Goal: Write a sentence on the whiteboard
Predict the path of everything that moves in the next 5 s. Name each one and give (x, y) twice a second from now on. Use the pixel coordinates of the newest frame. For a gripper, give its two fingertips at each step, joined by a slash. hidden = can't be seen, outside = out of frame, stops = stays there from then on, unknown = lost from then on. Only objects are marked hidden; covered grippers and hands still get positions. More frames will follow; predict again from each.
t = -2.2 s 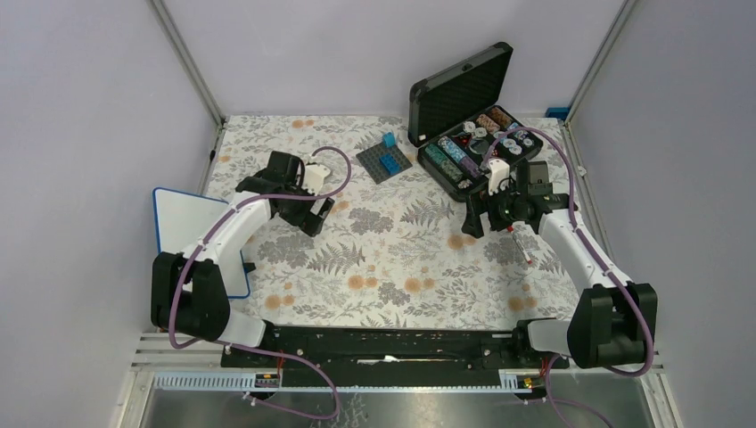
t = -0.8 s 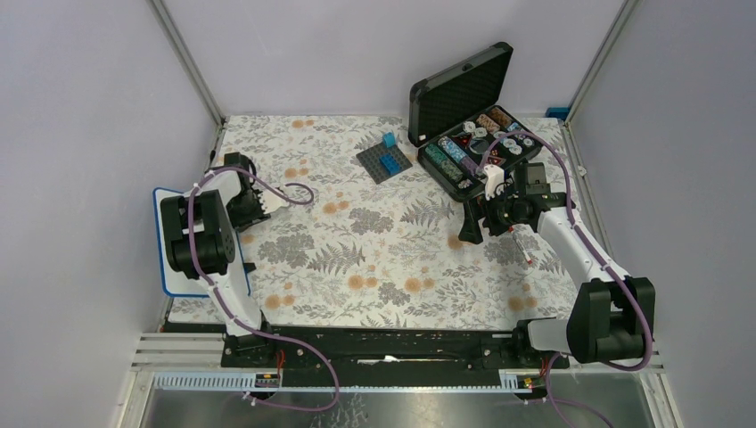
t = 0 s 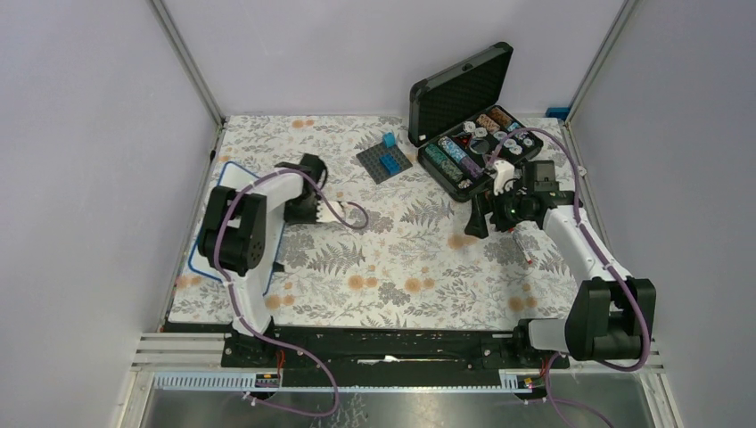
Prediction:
blue-framed whiteboard: (239, 228) (307, 223) (344, 230) (365, 232) stops
white marker pen: (519, 242) (519, 242) (519, 242) (519, 242) (519, 242) (519, 242) (519, 242) (520, 240) (512, 230) (478, 223) (453, 242)
red marker cap: (508, 225) (508, 225) (508, 225) (508, 225) (508, 225) (508, 225) (508, 225) (509, 223) (500, 212) (462, 205) hidden
robot's left gripper: (291, 220)/(290, 224) (355, 226)/(353, 230) (402, 237)/(400, 241) (417, 233)/(413, 240) (432, 216)/(423, 247) (389, 156)/(405, 188) (349, 151)/(377, 173) (349, 160)/(377, 180) (354, 171)/(379, 194) (364, 185)/(378, 214) (403, 214)/(395, 252)
robot's right gripper: (466, 230)/(489, 220) (483, 220)/(508, 213) (500, 214)/(526, 210) (507, 218)/(532, 214) (510, 222)/(536, 216) (516, 242)/(537, 238) (522, 249)/(532, 248) (522, 247)/(528, 245) (517, 248)/(517, 248) (481, 227)/(481, 227) (451, 251)/(451, 251)

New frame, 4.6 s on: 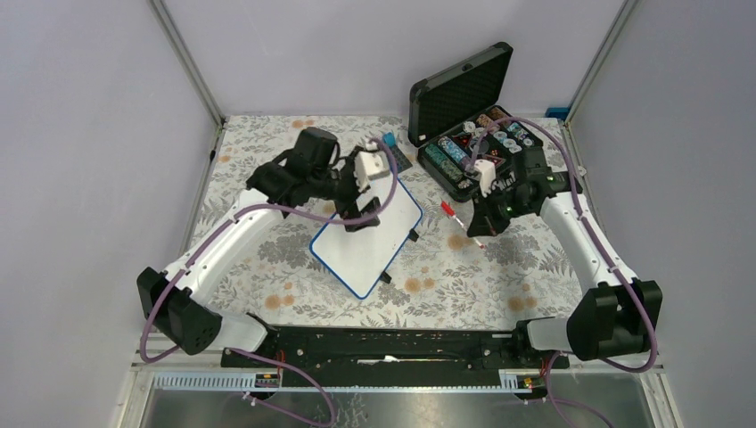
white marker pen: (464, 226) (450, 247) (445, 259) (443, 261) (435, 246) (430, 231) stops
red marker cap: (446, 208) hidden hidden hidden hidden (404, 235) stops
robot's left gripper: (370, 189)/(380, 223) (405, 216)/(396, 251) (417, 227)/(406, 249) (411, 240)/(409, 244) (398, 241)/(398, 244) (400, 241)/(400, 244) (405, 239)/(405, 241) (404, 242)/(405, 245) (403, 246)/(403, 249) (403, 246)/(403, 250) (404, 238)/(404, 245)
robot's right gripper: (469, 232)/(469, 232) (448, 256)/(448, 256) (441, 265)/(441, 265) (440, 266)/(440, 266) (441, 247)/(446, 231) (434, 227)/(437, 216) (425, 226)/(426, 221) (420, 232)/(421, 227) stops

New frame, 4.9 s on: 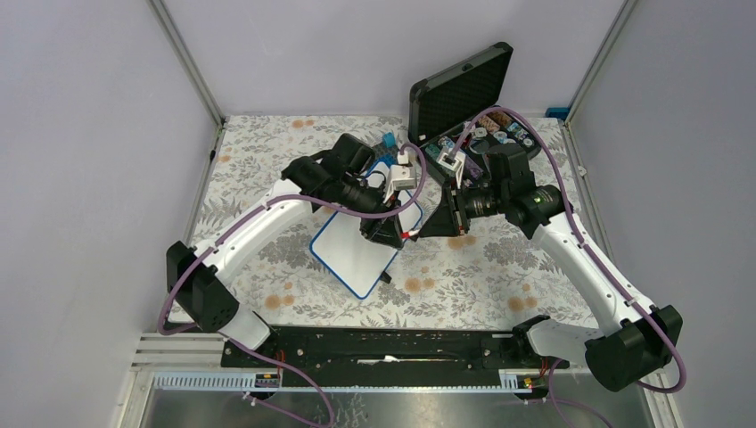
white marker pen: (429, 227) (428, 228) (428, 228) (428, 229) (429, 231) (430, 232) (430, 232) (431, 231) (434, 224) (438, 216) (441, 209)
robot's left gripper: (403, 238)/(403, 246) (403, 244)/(403, 246) (402, 245)/(402, 247) (405, 247)/(405, 249) (405, 249)/(405, 251) (405, 250)/(405, 252) (405, 251)/(405, 253) (405, 250)/(405, 252) (397, 252)/(397, 255) (359, 211)/(359, 213) (286, 213)/(288, 213)
robot's right gripper: (419, 232)/(419, 231) (416, 234)/(420, 226) (417, 233)/(420, 227) (417, 237)/(419, 232) (418, 238)/(420, 233) (418, 240)/(419, 235) (418, 239)/(419, 236) (420, 237)/(420, 236) (433, 221)/(434, 220) (442, 206)/(443, 204) (438, 208)/(439, 206)

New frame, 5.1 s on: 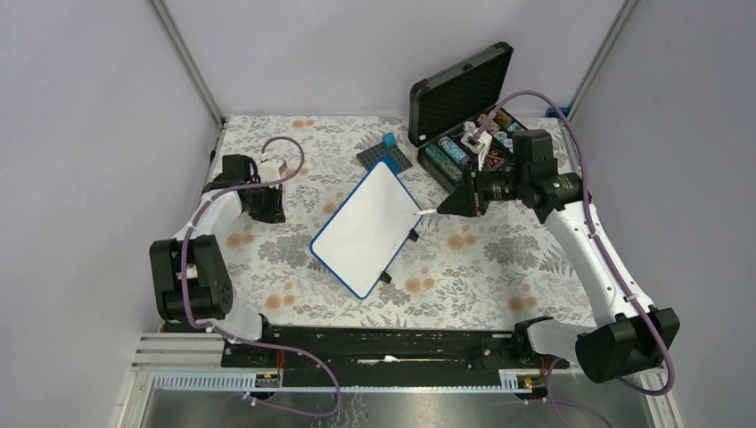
white marker pen: (441, 209) (441, 212) (441, 212) (443, 210) (484, 186) (500, 181) stops
robot's left gripper: (281, 218)/(283, 219) (277, 223)/(280, 224) (275, 222)/(282, 223) (262, 168)/(275, 172) (355, 176)/(359, 193) (400, 260)/(397, 272) (392, 272)/(387, 285) (387, 277)/(385, 281) (386, 281)/(383, 285) (385, 280)/(382, 282) (399, 265)/(382, 277)
robot's right gripper: (438, 208)/(439, 207) (438, 211)/(439, 209) (438, 211)/(439, 210) (438, 210)/(440, 209) (481, 181)/(482, 180) (499, 180)/(501, 180) (500, 176)/(501, 176) (497, 180)/(498, 180) stops

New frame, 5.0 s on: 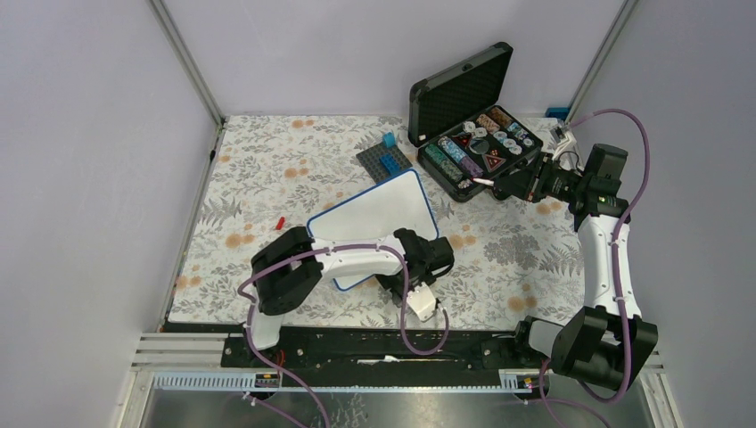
white marker pen: (497, 184) (498, 181) (496, 182) (489, 192) (485, 197) (484, 197) (482, 199) (476, 198) (471, 189) (480, 185) (483, 183)
robot's left gripper: (401, 263)/(383, 277) (418, 231)/(409, 257) (335, 165)/(347, 179) (343, 189)/(350, 195) (355, 199)/(357, 201) (363, 197)/(363, 197) (370, 194)/(370, 194) (363, 188)/(372, 194) (369, 194)/(373, 203) (413, 267)/(413, 271) (395, 274)/(394, 276)
robot's right gripper: (496, 182)/(497, 182) (497, 179)/(498, 178) (495, 179)/(496, 179) (490, 188)/(491, 188) (481, 195)/(483, 195) (481, 195)/(483, 195) (480, 197)/(481, 197) (468, 200)/(469, 199) (467, 190)/(468, 190) (479, 183)/(481, 182) (479, 183)/(481, 182)

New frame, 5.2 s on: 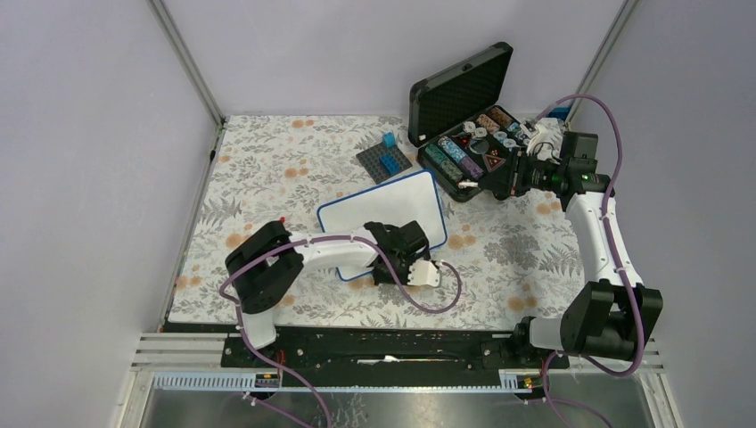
white marker pen: (483, 183) (476, 187) (453, 186) (392, 203) (362, 209) (350, 208) (349, 210) (347, 207) (346, 206) (347, 209) (348, 214)
robot's left gripper: (386, 279)/(386, 281) (376, 282)/(375, 285) (370, 251)/(371, 274) (302, 190)/(317, 201) (313, 207)/(318, 209) (318, 210)/(319, 210) stops
robot's right gripper: (479, 183)/(480, 183) (472, 187)/(473, 186) (451, 187)/(452, 186) (389, 200)/(390, 198) (356, 209)/(357, 206) (344, 212)/(345, 209) (340, 210)/(341, 208) (339, 208)/(340, 205) (339, 206)/(340, 203) (341, 210)/(342, 207) (344, 220)/(345, 217)

